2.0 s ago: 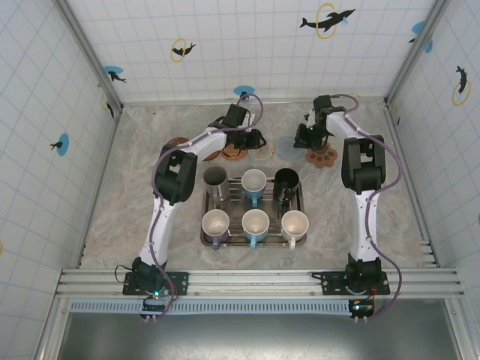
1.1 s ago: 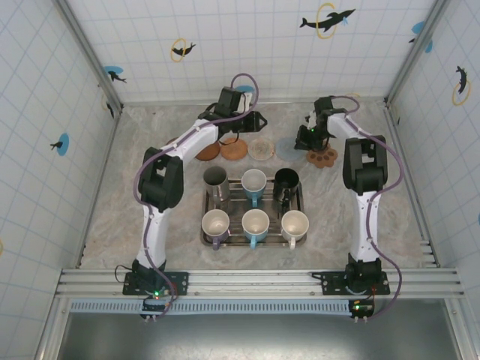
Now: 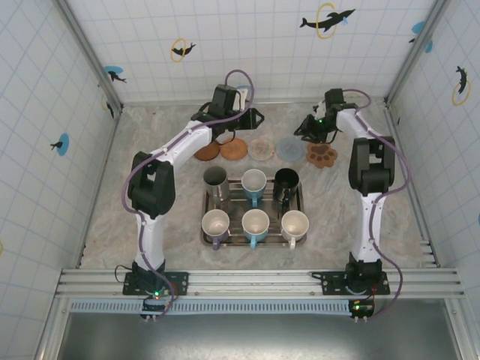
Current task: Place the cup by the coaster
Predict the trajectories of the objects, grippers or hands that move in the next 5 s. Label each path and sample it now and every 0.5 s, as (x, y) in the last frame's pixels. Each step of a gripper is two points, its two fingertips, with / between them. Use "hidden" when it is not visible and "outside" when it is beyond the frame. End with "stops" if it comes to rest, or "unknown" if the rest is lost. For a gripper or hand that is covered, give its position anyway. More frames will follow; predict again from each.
robot's left gripper: (255, 119)/(264, 119) (251, 124)/(260, 123) (249, 124)/(258, 124) (248, 128)/(257, 128) (247, 131)/(256, 130) (247, 131)/(256, 130) (247, 130)/(256, 130) (243, 122)/(253, 121) (220, 105)/(233, 104) (195, 125)/(213, 123) (184, 145)/(205, 141)
robot's right gripper: (295, 134)/(301, 138) (332, 126)/(343, 133) (331, 144)/(342, 151) (332, 150)/(342, 158) (328, 154)/(337, 161) (321, 152)/(329, 159) (318, 152)/(326, 158) (323, 147)/(332, 154) (315, 134)/(326, 140) (305, 153)/(318, 156) (297, 178)/(314, 179)

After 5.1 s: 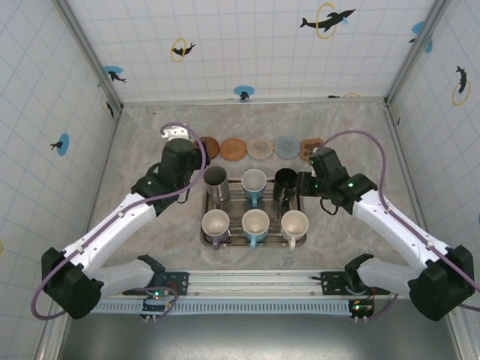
black mug: (286, 184) (286, 184) (286, 184) (286, 183) (290, 174) (304, 160) (323, 146) (320, 138) stops
robot's right gripper: (296, 182)/(313, 183) (284, 195)/(301, 195) (282, 196)/(292, 196) (286, 196)/(290, 196) (290, 188)/(294, 188) (307, 174)/(311, 174) (321, 159)/(325, 159) (315, 150)/(319, 151) stops

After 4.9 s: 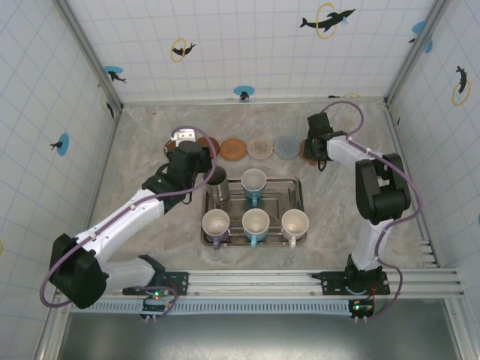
robot's left gripper: (182, 149)/(205, 147) (182, 149)/(205, 147) (182, 149)/(204, 147) (182, 147)/(205, 144) (192, 153)/(213, 152) (201, 175)/(220, 176) (204, 190)/(222, 192) (206, 193)/(223, 194) (206, 194)/(222, 195) (208, 196)/(218, 196) (212, 196)/(215, 196)
robot's right gripper: (314, 152)/(317, 153) (312, 151)/(318, 152) (311, 142)/(326, 145) (318, 119)/(333, 127) (316, 130)/(328, 138) (312, 128)/(324, 136) (312, 130)/(323, 138) stops

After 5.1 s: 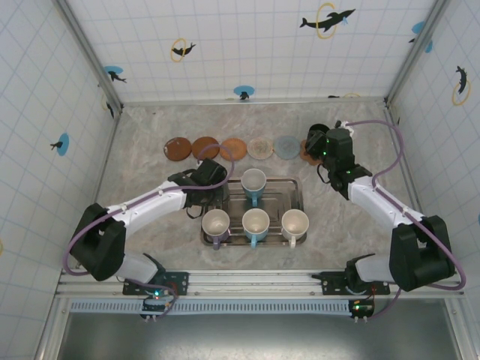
stainless steel mug: (217, 184) (215, 177) (203, 154) (190, 134) (177, 129) (173, 132) (173, 136) (172, 138) (172, 139) (172, 139) hidden
robot's left gripper: (212, 196)/(215, 196) (210, 188)/(212, 188) (206, 165)/(209, 165) (189, 144)/(192, 144) (179, 139)/(182, 138) (176, 140)/(179, 139) (176, 147)/(178, 146) stops

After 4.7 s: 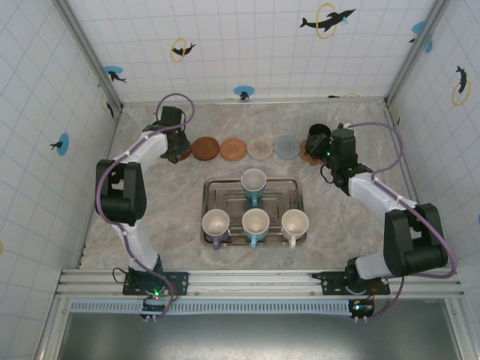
robot's left gripper: (175, 150)/(178, 149) (172, 149)/(182, 146) (170, 133)/(183, 129) (188, 141)/(203, 138) (193, 141)/(209, 140) stops
robot's right gripper: (313, 137)/(322, 144) (313, 137)/(322, 144) (312, 137)/(322, 145) (304, 136)/(316, 143) (289, 137)/(304, 141) (270, 158)/(287, 157) (270, 180)/(288, 179) (255, 193)/(273, 192) (250, 199)/(267, 197) (250, 200)/(263, 199) (251, 199)/(261, 198)

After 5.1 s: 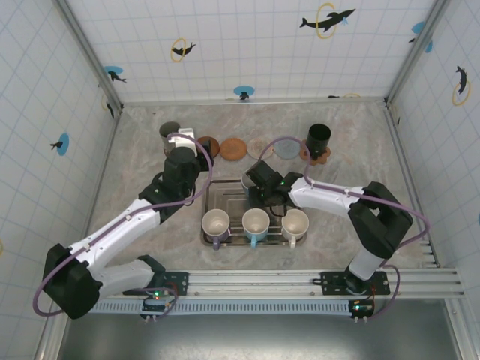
blue cup with white interior: (253, 185) (257, 184) (261, 183) (267, 174) (278, 157) (289, 138) stops
robot's right gripper: (252, 199)/(261, 198) (258, 197)/(261, 196) (262, 196)/(265, 196) (266, 191)/(269, 190) (275, 171)/(279, 171) (287, 152)/(291, 152) stops

